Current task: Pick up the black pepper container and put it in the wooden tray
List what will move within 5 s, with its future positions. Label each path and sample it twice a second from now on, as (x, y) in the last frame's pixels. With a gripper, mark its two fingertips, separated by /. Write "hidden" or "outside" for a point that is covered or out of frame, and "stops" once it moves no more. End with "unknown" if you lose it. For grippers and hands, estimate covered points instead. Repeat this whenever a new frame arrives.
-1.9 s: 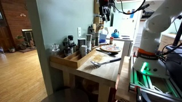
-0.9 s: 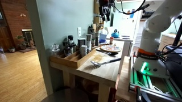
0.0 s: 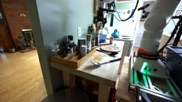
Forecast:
black pepper grinder: (97, 39) (97, 39) (97, 39) (97, 39) (97, 39) (97, 39) (97, 39) (98, 32) (94, 24) (85, 17) (83, 19)
gripper: (103, 28)/(97, 28) (101, 31)/(95, 32) (102, 33)/(96, 33) (101, 34)/(94, 33) (101, 35)/(95, 35) (100, 35)/(95, 36) (99, 35)/(95, 35) (100, 29)/(96, 29) (98, 19)/(94, 18) (90, 12)/(86, 10) (87, 16)/(83, 14)

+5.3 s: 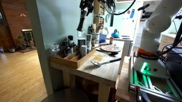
black pepper grinder: (82, 21) (79, 25) (79, 27) (77, 29) (77, 32) (77, 34) (77, 37) (78, 40) (77, 42) stops
gripper: (86, 16)/(82, 15) (83, 20)/(79, 19) (82, 22)/(77, 22) (81, 24)/(76, 24) (80, 26)/(76, 26) (80, 29)/(76, 30) (80, 32)/(76, 33) (80, 34)/(76, 35) (79, 36)/(75, 37) (79, 34)/(73, 35) (81, 31)/(76, 31)

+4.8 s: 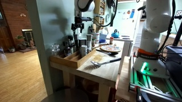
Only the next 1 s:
gripper: (81, 33)/(75, 34) (86, 26)/(81, 26) (98, 20)/(93, 19)

